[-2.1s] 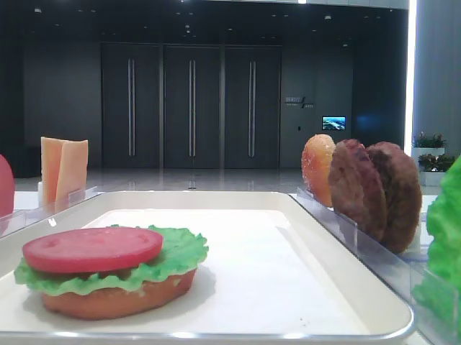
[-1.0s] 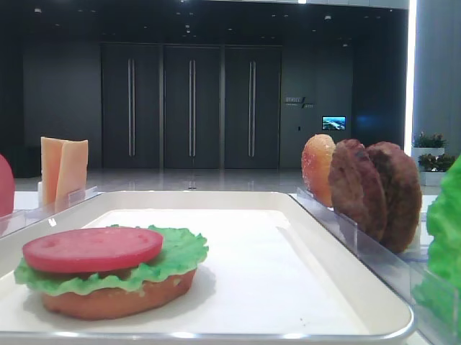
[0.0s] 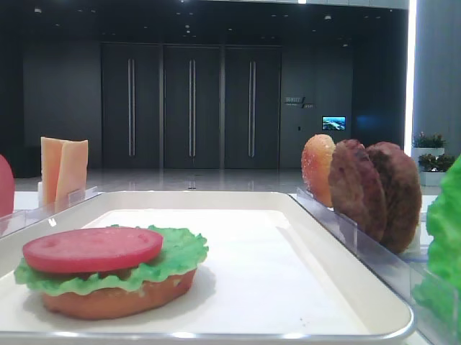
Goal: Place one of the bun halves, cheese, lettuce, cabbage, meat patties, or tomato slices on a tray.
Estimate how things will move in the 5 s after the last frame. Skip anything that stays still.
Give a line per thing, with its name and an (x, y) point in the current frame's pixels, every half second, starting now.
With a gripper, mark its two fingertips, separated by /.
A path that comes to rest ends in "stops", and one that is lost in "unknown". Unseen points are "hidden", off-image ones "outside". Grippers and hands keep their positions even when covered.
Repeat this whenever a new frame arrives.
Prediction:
black robot gripper: outside outside outside outside outside outside (312, 126)/(376, 135) (307, 135)/(370, 142) (302, 143)/(364, 149) (300, 146)/(362, 152) (305, 154)/(367, 159)

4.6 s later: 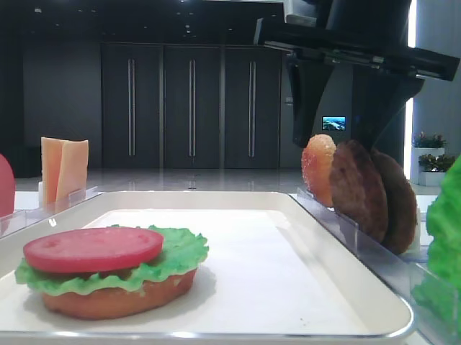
brown meat patty: (359, 191) (359, 191) (358, 191) (359, 169) (359, 134) (360, 106) hidden hidden hidden (117, 134) (103, 133)
black robot gripper: (300, 146)/(362, 152) (307, 156)/(368, 161) (313, 167)/(374, 169) (323, 147)/(376, 148) (337, 108)/(375, 107) (347, 76)/(375, 75) outside outside outside (139, 92)/(158, 124) (124, 91)/(143, 124)

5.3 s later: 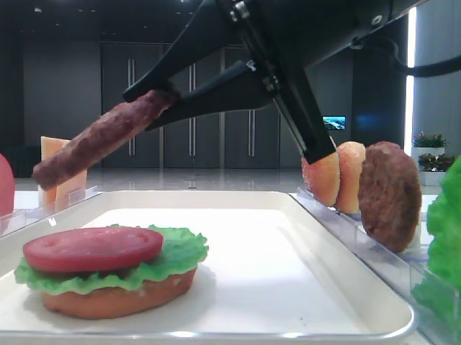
brown meat patty: (105, 139) (96, 137) (70, 167) (90, 184) (92, 190) (99, 202) (108, 211) (112, 231) stops
black robot gripper: (125, 96)/(145, 129) (119, 95)/(138, 128) (94, 125)/(111, 158) (114, 144)/(132, 175) (116, 149)/(135, 179) (109, 146)/(143, 197) (95, 129)/(152, 216) (136, 98)/(199, 160) (375, 50)/(436, 91) outside outside

